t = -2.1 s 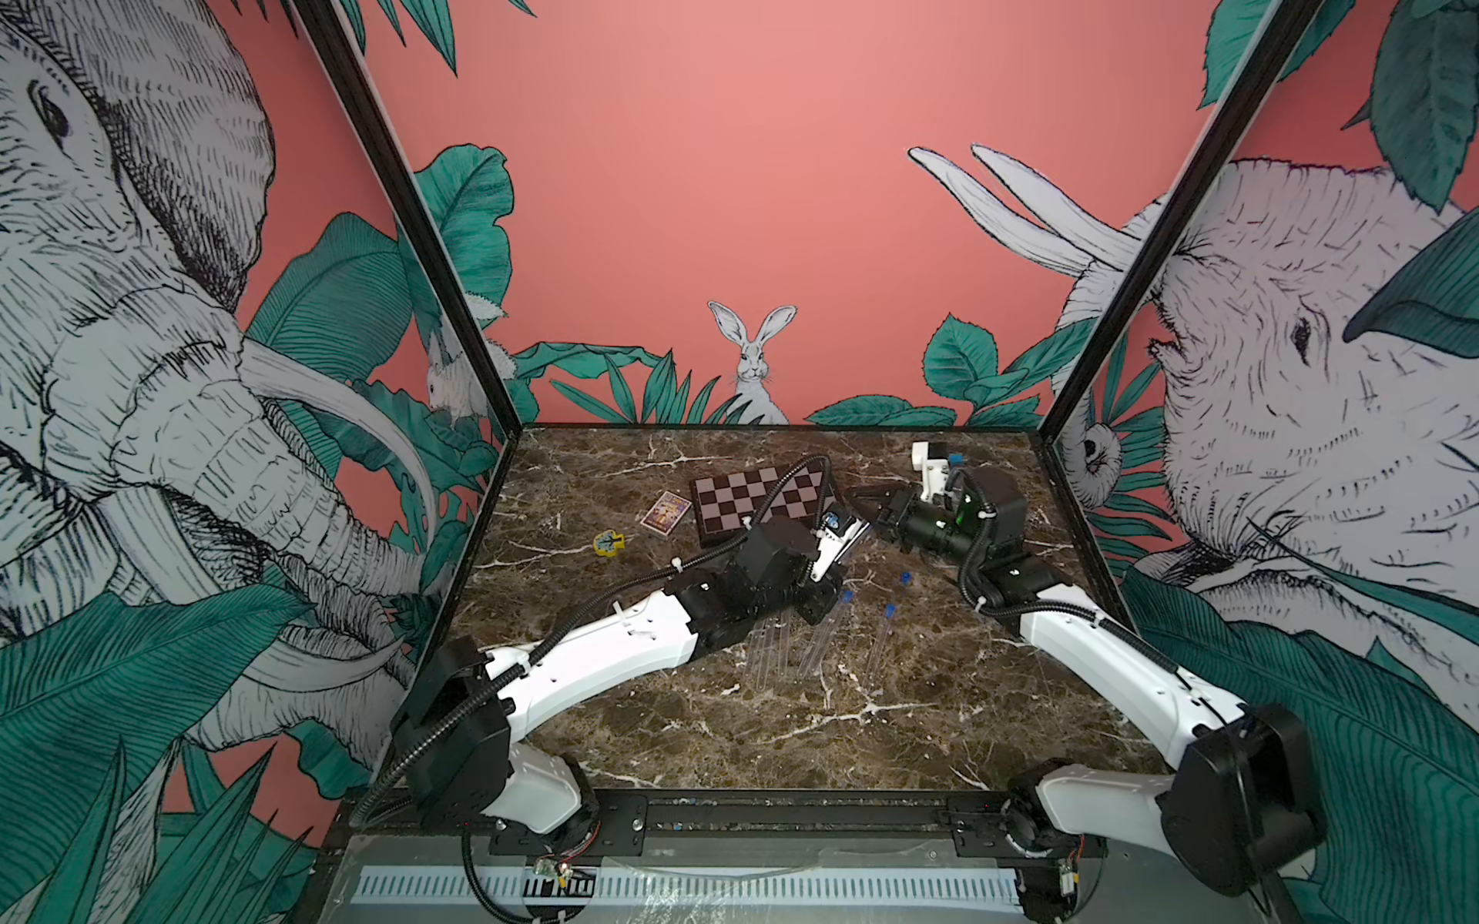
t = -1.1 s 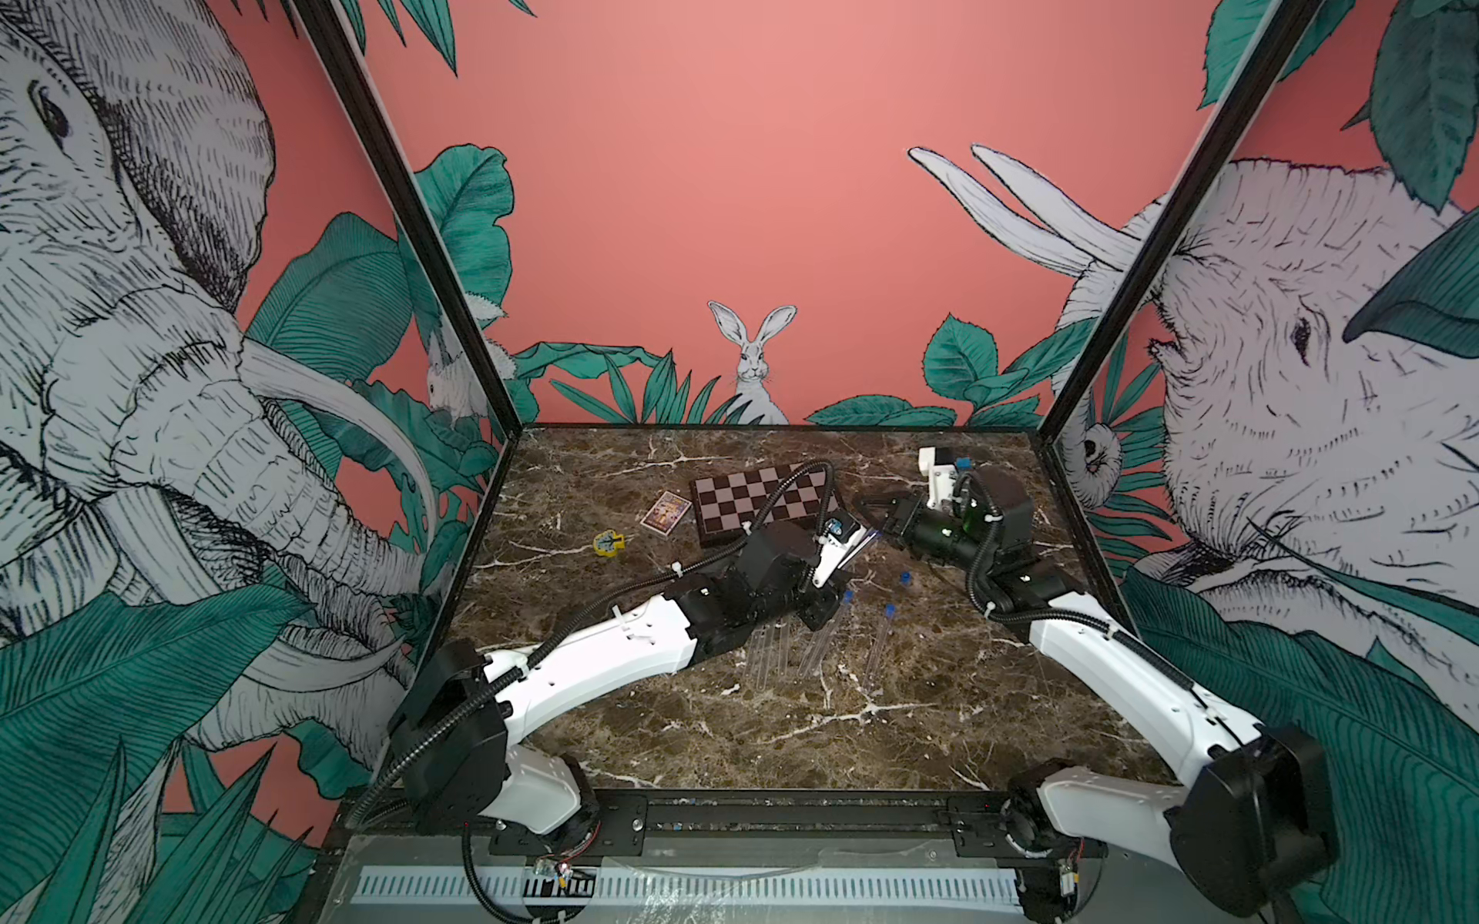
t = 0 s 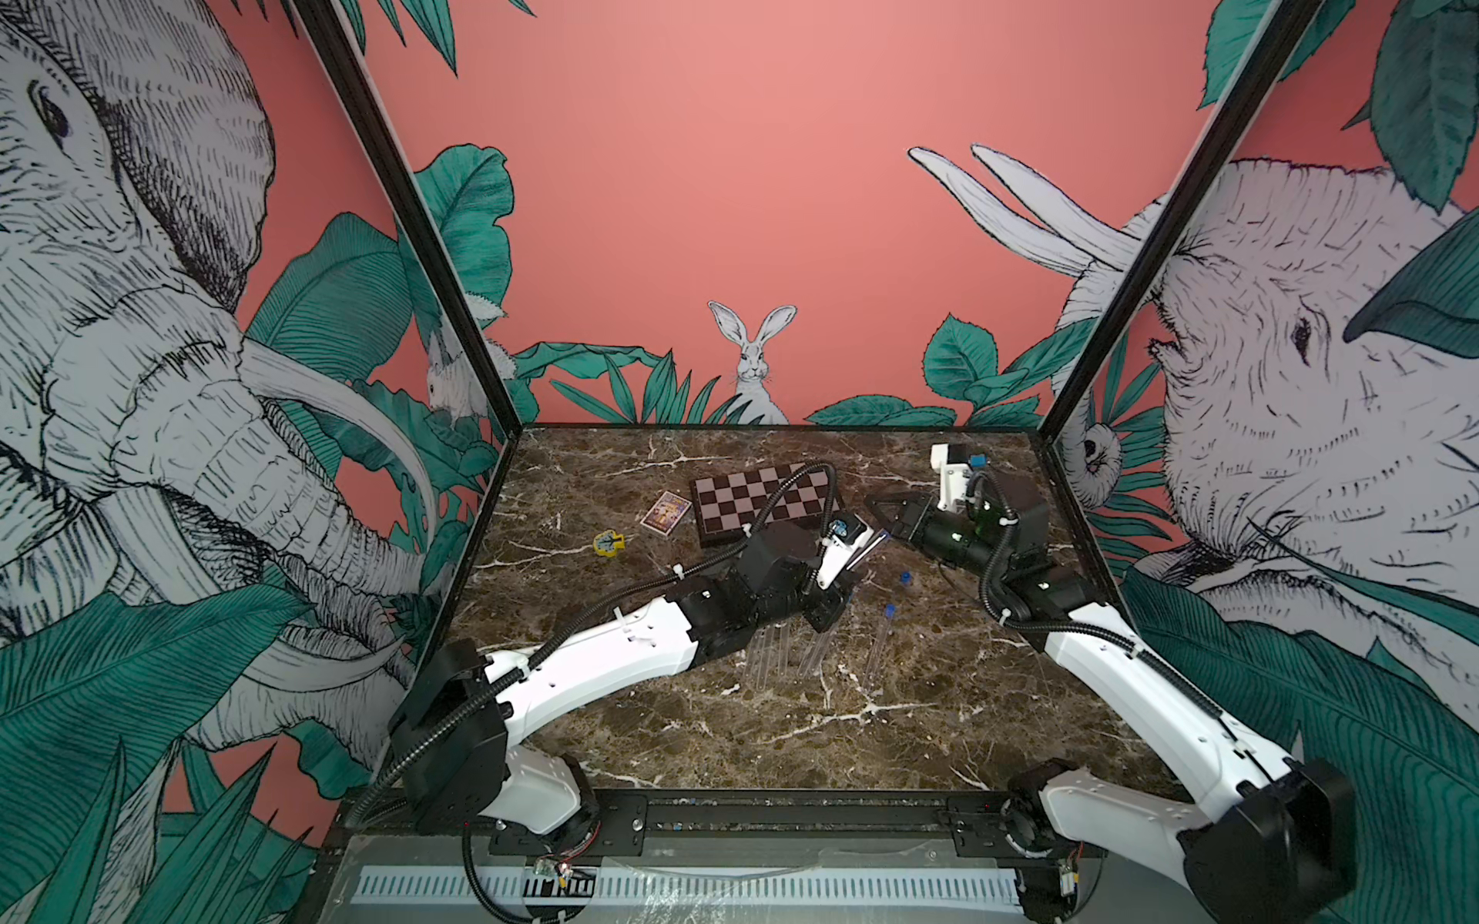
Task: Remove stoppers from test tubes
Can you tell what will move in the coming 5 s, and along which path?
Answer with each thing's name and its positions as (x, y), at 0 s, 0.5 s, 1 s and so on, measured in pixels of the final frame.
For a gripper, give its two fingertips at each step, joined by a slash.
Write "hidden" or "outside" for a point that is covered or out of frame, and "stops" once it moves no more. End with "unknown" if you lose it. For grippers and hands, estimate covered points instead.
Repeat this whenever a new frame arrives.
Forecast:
robot's right gripper: (869, 498)/(872, 500) (890, 473)/(890, 474) (862, 483)/(870, 493) (842, 500)/(853, 510) (843, 504)/(852, 513) (844, 504)/(846, 507) (845, 504)/(847, 506) (861, 500)/(865, 501) (868, 502)/(871, 504) (893, 484)/(894, 485) (900, 470)/(908, 478)

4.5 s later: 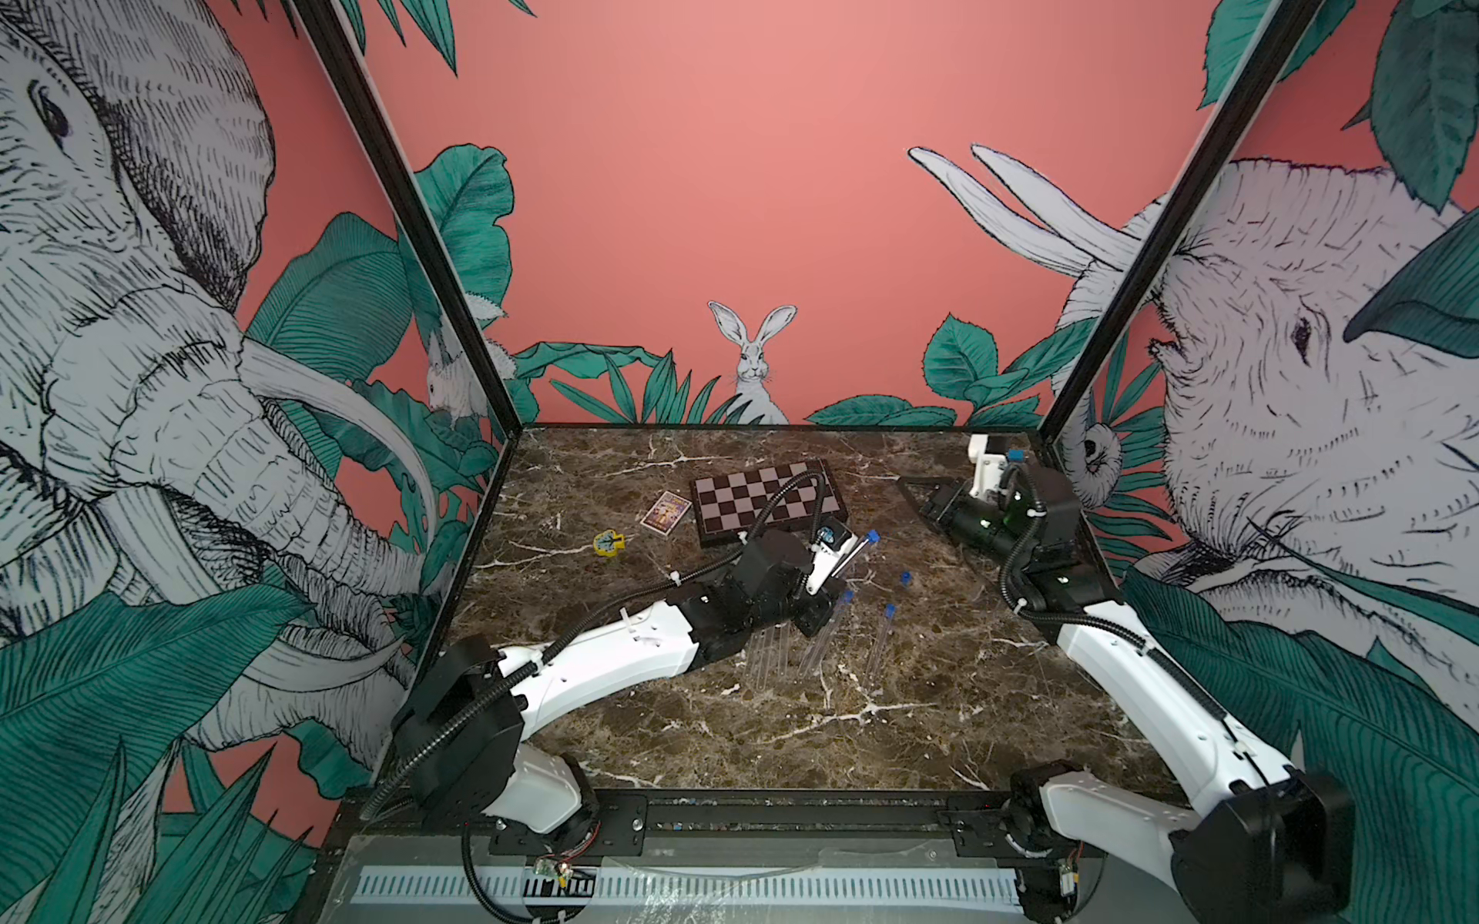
clear test tube: (843, 561) (837, 566) (839, 564) (834, 554) (833, 554) (833, 555) (834, 557) (786, 550) (737, 605) (733, 628) (739, 633)
blue stopper: (871, 538) (864, 543) (867, 541) (862, 531) (860, 530) (866, 517) (878, 494) hidden hidden hidden hidden
robot's left gripper: (839, 577)/(844, 582) (827, 584)/(832, 589) (829, 580)/(834, 585) (832, 571)/(837, 576) (832, 571)/(837, 576) (833, 570)/(838, 574) (831, 572)/(836, 577) (787, 564)/(793, 568) (725, 589)/(731, 590) (722, 604)/(728, 605) (729, 602)/(735, 604)
robot's right gripper: (894, 484)/(894, 485) (900, 470)/(908, 478) (853, 493)/(867, 504) (844, 505)/(854, 514) (845, 505)/(848, 507) (849, 503)/(853, 505) (865, 482)/(868, 484) (906, 512)/(912, 514) (929, 533)/(935, 535) (935, 543)/(941, 544) (936, 543)/(942, 544)

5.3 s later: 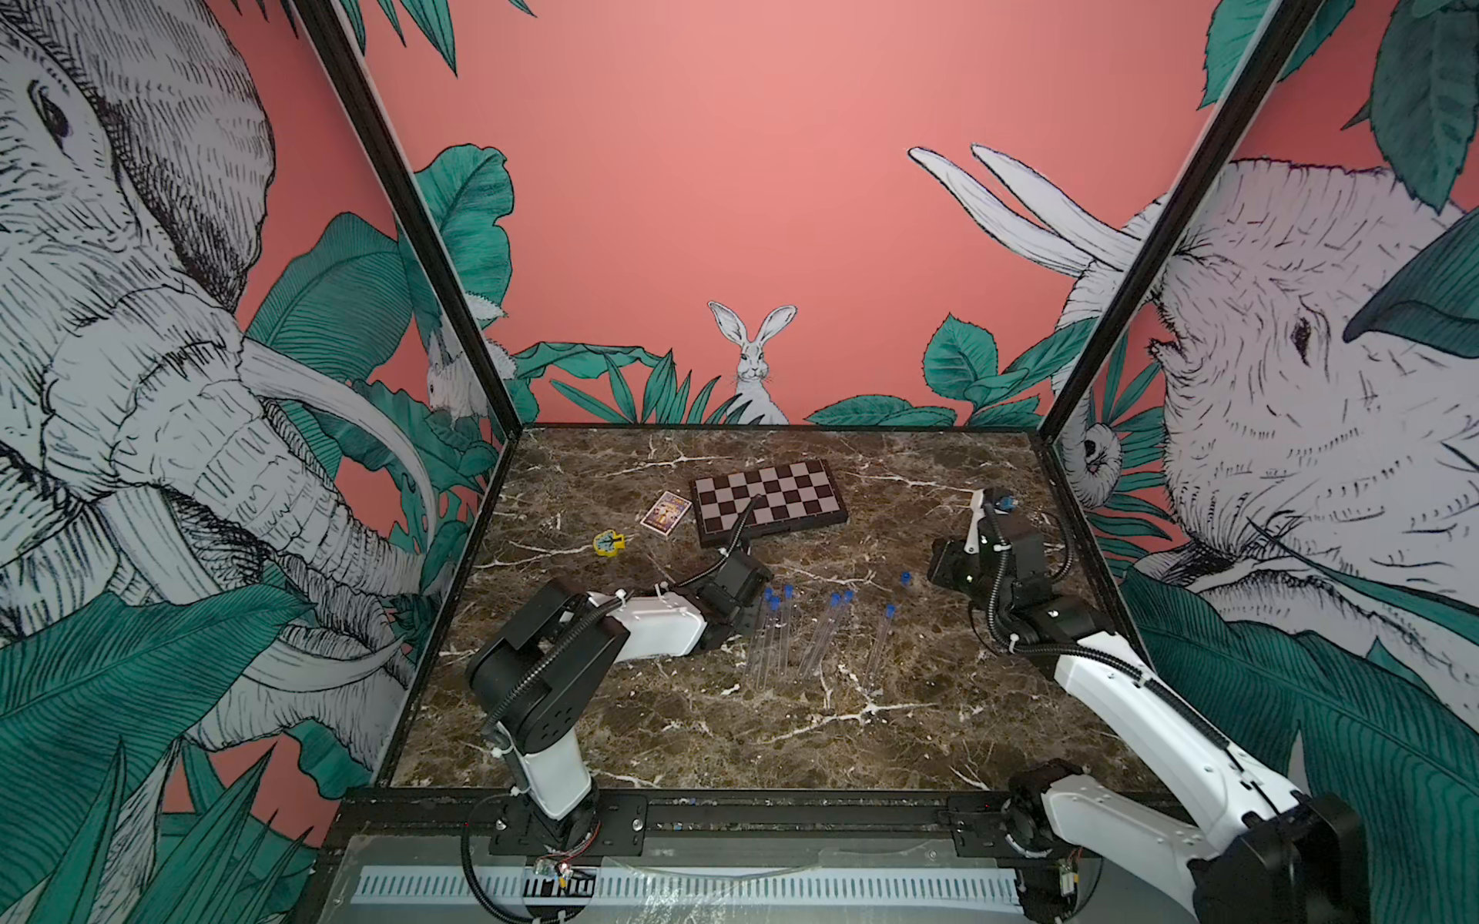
robot's left gripper: (730, 601)/(739, 603) (726, 600)/(739, 602) (726, 587)/(753, 595) (725, 550)/(754, 558) (710, 546)/(742, 555) (710, 546)/(742, 555) (710, 547)/(741, 556) (764, 582)/(777, 588) (761, 602)/(768, 605) (752, 614)/(765, 619) (750, 621)/(763, 626)
robot's right gripper: (936, 543)/(942, 544) (937, 542)/(942, 544) (936, 546)/(941, 548) (938, 556)/(943, 558) (929, 563)/(934, 565) (926, 559)/(938, 565) (926, 537)/(946, 546) (965, 509)/(989, 518) (962, 536)/(986, 544) stops

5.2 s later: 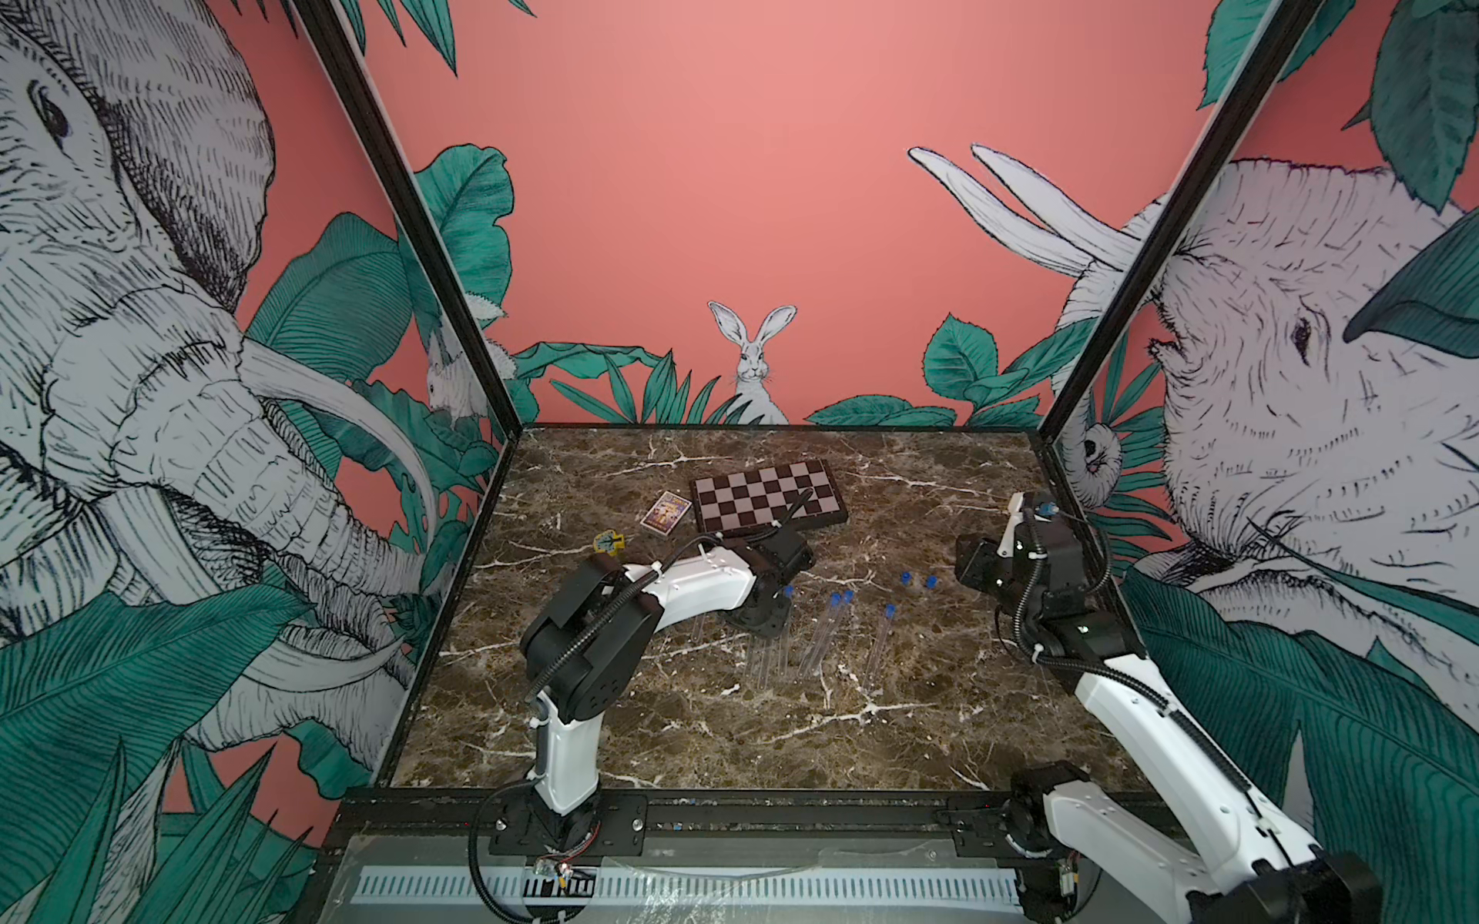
clear test tube: (772, 635) (774, 621) (781, 573) (800, 563) (806, 560) (806, 559) (812, 558) (821, 556) (830, 555) stops
blue stopper: (788, 591) (794, 580) (800, 534) (823, 528) (830, 524) (830, 524) (836, 524) (845, 524) (855, 524) stops
robot's left gripper: (751, 622)/(763, 627) (757, 622)/(763, 624) (787, 553)/(793, 556) (805, 558)/(811, 561) (813, 556)/(819, 560) (814, 557)/(820, 561) (808, 553)/(834, 571) (832, 556)/(842, 564) (839, 561)/(844, 566) (843, 570)/(848, 574) (844, 577)/(849, 582)
robot's right gripper: (960, 538)/(984, 547) (956, 538)/(980, 547) (886, 543)/(906, 549) (834, 533)/(853, 532) (816, 537)/(830, 537) (809, 527)/(813, 527) (828, 516)/(832, 516) (834, 515)/(838, 516) (834, 517)/(838, 518) (859, 499)/(876, 505) (846, 498)/(858, 504)

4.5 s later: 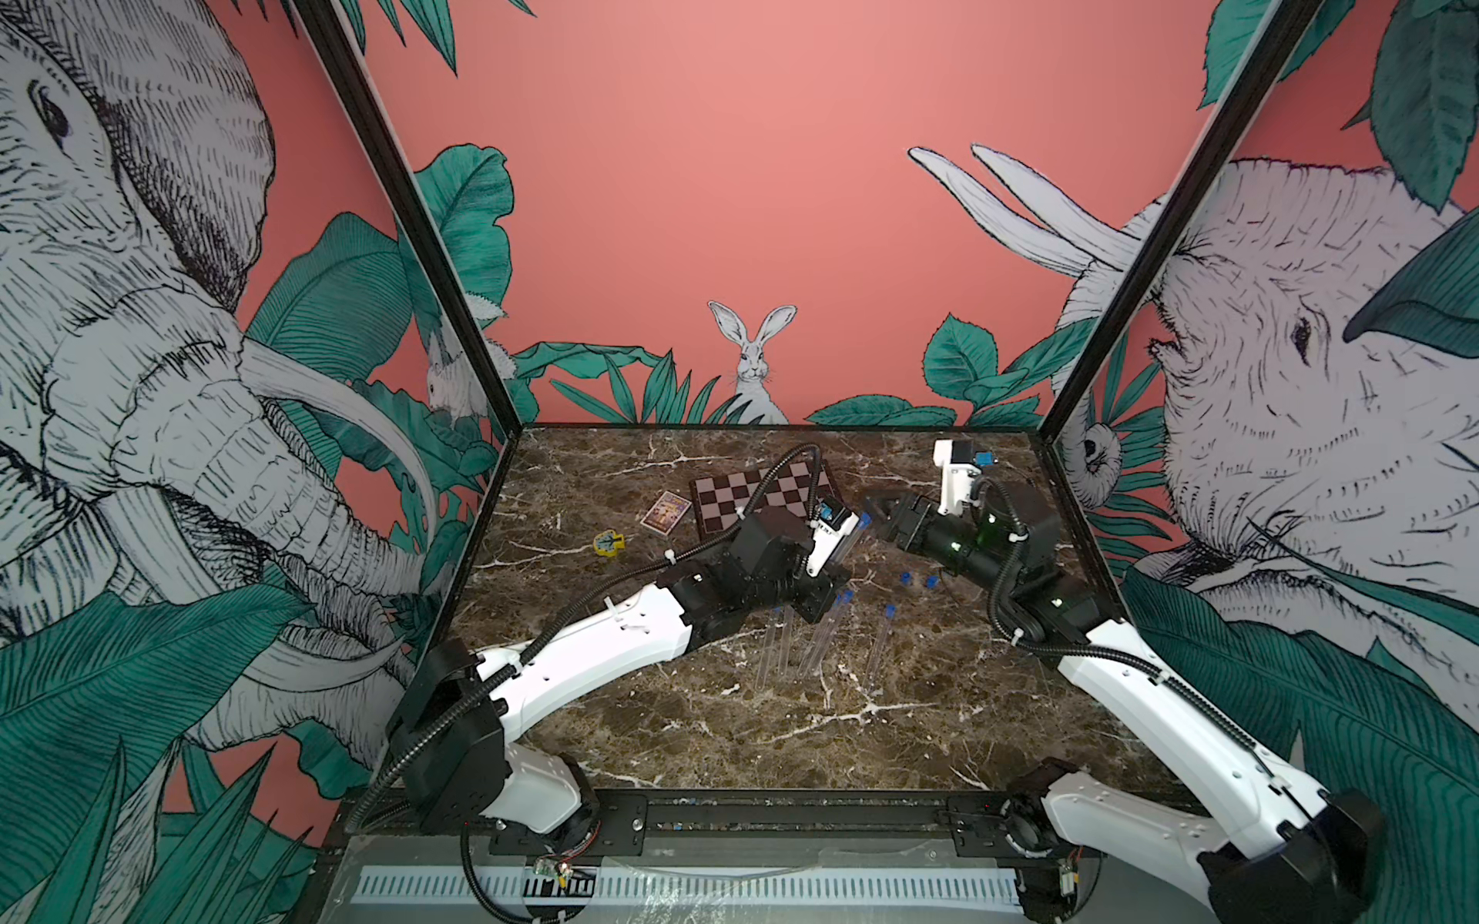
robot's right gripper: (859, 496)/(876, 502) (846, 498)/(857, 504) (846, 502)/(850, 504) (844, 500)/(850, 503) (845, 500)/(848, 502) (844, 500)/(848, 503) (842, 500)/(846, 502) (839, 499)/(842, 501) (831, 507)/(835, 510) (841, 499)/(849, 504) (844, 499)/(847, 502)

